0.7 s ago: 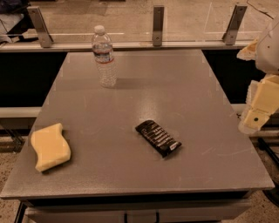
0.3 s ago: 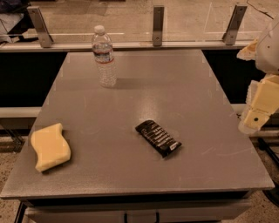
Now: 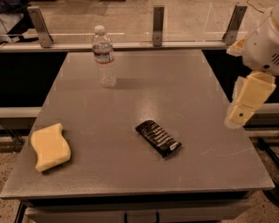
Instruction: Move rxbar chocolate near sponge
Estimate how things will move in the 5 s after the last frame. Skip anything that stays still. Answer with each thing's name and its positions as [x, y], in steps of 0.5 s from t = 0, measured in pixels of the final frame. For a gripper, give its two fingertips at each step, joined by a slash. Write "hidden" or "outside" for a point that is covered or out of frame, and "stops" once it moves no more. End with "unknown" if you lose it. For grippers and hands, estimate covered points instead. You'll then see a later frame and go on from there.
black rxbar chocolate bar: [158, 139] [158, 139] [158, 139] [158, 139] [158, 141] [158, 143] [162, 130] [157, 112] [129, 108] [108, 109] [102, 116]
robot gripper with cream fingers: [231, 125]/[228, 51] [201, 133]/[202, 64] [173, 151]/[180, 86] [158, 160]/[167, 105] [153, 159]/[160, 123] [154, 154]/[160, 134] [159, 141]/[163, 122] [156, 123]/[159, 104] [131, 117]/[129, 99] [112, 118]/[106, 100] [107, 125]/[98, 107]

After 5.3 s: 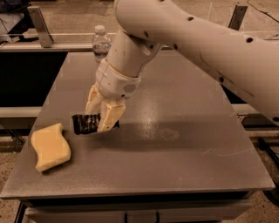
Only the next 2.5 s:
black rxbar chocolate bar: [95, 123] [89, 131] [87, 134] [90, 141] stops
robot gripper with cream fingers: [102, 131]/[89, 114] [96, 138]/[82, 122] [94, 141]/[79, 124] [97, 144]/[79, 126] [116, 147]/[87, 115] [143, 150]/[100, 97]

